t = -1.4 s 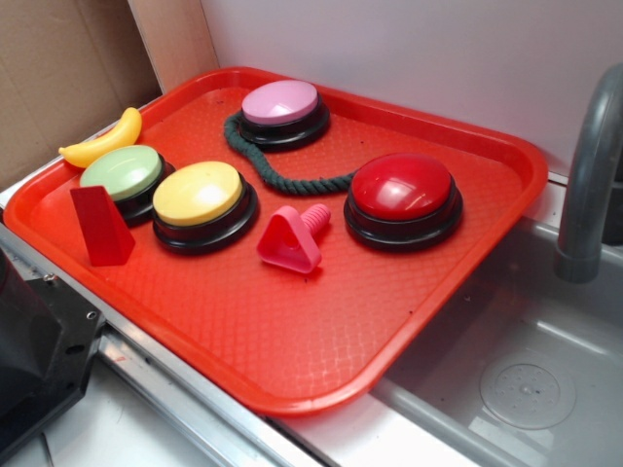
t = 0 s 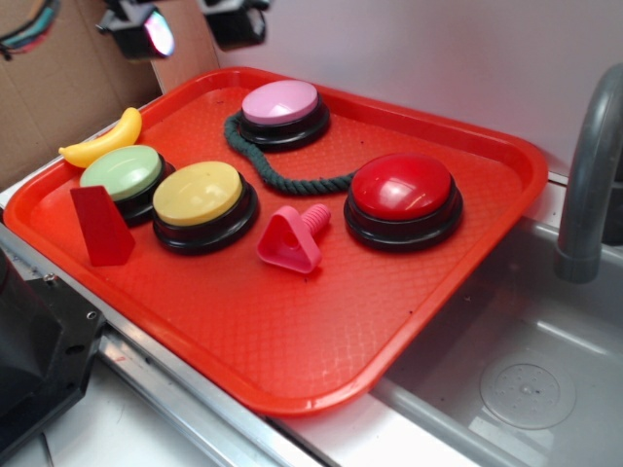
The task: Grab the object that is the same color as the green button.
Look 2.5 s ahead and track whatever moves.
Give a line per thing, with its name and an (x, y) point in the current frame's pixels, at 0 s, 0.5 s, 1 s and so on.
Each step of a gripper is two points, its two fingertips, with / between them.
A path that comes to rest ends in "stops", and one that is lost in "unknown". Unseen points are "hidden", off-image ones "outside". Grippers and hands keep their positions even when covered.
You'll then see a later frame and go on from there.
dark green rope: (269, 175) (269, 175) (269, 175) (272, 176) (269, 178) (249, 164)
robot's right gripper: (170, 62)/(243, 50) (229, 132)/(298, 124) (246, 167)/(309, 154) (255, 172)/(296, 163) (262, 173)/(284, 169) (240, 119)/(258, 117)

